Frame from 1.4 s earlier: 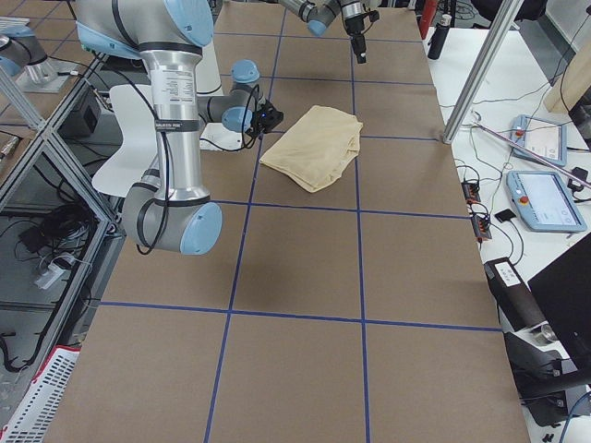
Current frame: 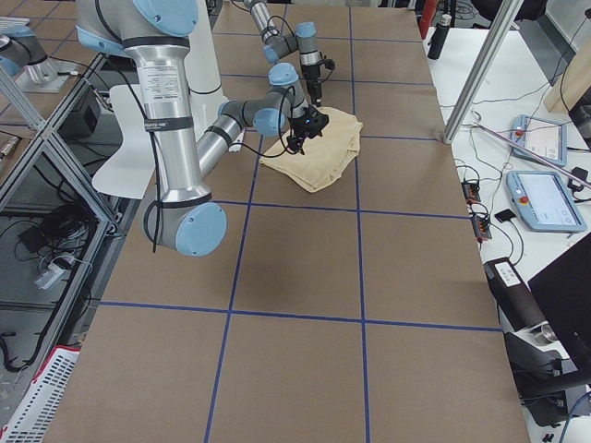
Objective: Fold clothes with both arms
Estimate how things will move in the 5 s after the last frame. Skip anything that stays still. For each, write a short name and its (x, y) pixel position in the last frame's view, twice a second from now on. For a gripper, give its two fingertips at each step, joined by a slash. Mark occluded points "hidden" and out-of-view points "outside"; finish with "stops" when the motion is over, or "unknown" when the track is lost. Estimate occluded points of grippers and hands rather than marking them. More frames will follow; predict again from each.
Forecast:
pale yellow garment: (316, 147) (320, 142) (325, 137) (330, 134) (336, 132) (342, 130) stops
robot's left gripper: (314, 105)/(318, 108) (313, 108)/(316, 109) (328, 98)/(328, 98) (365, 92)/(365, 92) (389, 93)/(390, 95) (382, 83)/(383, 85) (379, 80)/(380, 82) stops
robot's right gripper: (320, 137)/(304, 154) (321, 141)/(305, 157) (322, 143)/(306, 159) (324, 142)/(307, 158) (326, 136)/(310, 153) (322, 127)/(306, 142) (317, 132)/(302, 146) (312, 137)/(298, 150) (309, 140)/(296, 152) (305, 143)/(294, 153) (300, 147)/(297, 150)

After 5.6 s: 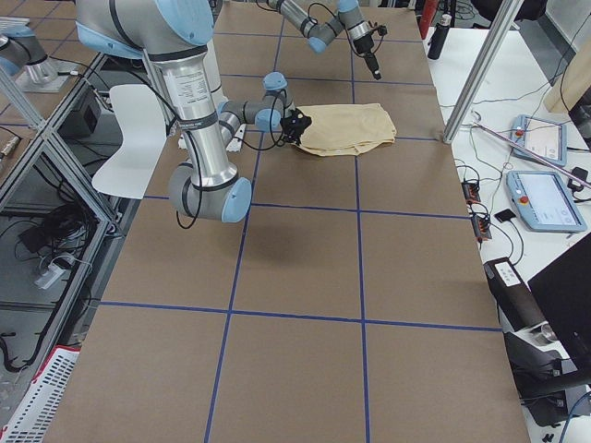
robot's left gripper: (377, 78)/(379, 80) (373, 78)/(376, 79) (342, 82)/(345, 82) (302, 98)/(307, 96) (288, 104)/(293, 103) (285, 106)/(289, 106) (282, 107)/(286, 108) (282, 108)/(284, 108) (283, 108)/(283, 108) (281, 99)/(281, 99) (282, 86)/(282, 86)
robot's right gripper: (299, 144)/(299, 145) (297, 140)/(296, 140) (287, 137)/(286, 137) (285, 137)/(284, 137) (285, 138)/(284, 138) (284, 139)/(284, 139) (284, 138)/(283, 139) (284, 138)/(283, 139) (284, 138)/(283, 139) (284, 137)/(283, 137) (292, 132)/(292, 133)

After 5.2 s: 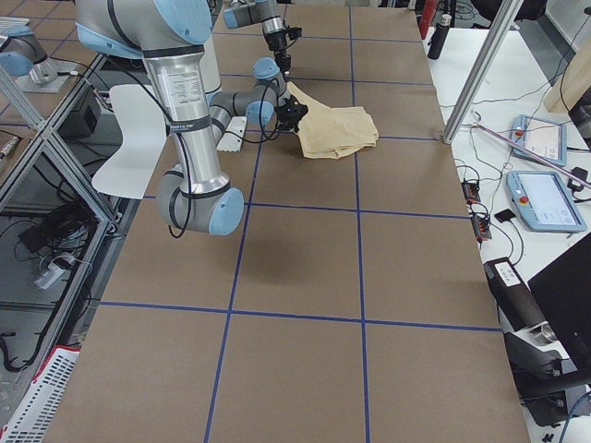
pale yellow garment: (332, 127) (340, 128) (346, 129) (351, 129) stops
robot's left gripper: (288, 83)/(288, 83) (316, 79)/(316, 79) (350, 84)/(350, 84) (377, 84)/(378, 85) (382, 76)/(387, 78) (380, 56)/(380, 60) (373, 21)/(370, 27) outside outside outside outside
robot's right gripper: (297, 131)/(297, 131) (324, 125)/(323, 125) (355, 132)/(354, 132) (396, 134)/(391, 138) (417, 131)/(404, 147) (416, 167)/(409, 186) (422, 214)/(423, 240) (406, 263)/(413, 296) (385, 263)/(390, 297) (375, 260)/(380, 292) (372, 255)/(379, 285)

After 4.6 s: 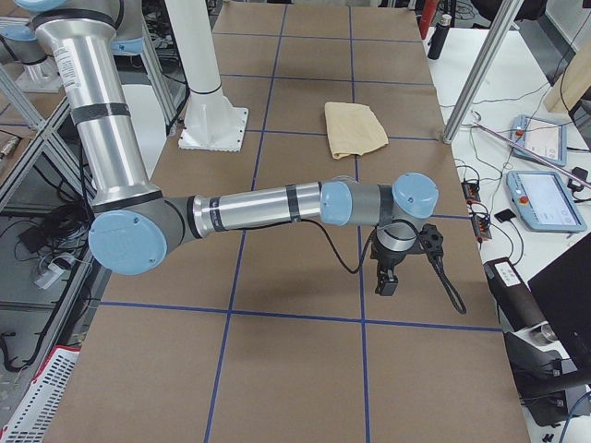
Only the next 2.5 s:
robot's right gripper: (374, 260)/(379, 291) (372, 254)/(379, 284) (371, 248)/(379, 278) (361, 245)/(370, 274) (353, 236)/(363, 264) (352, 232)/(362, 260)

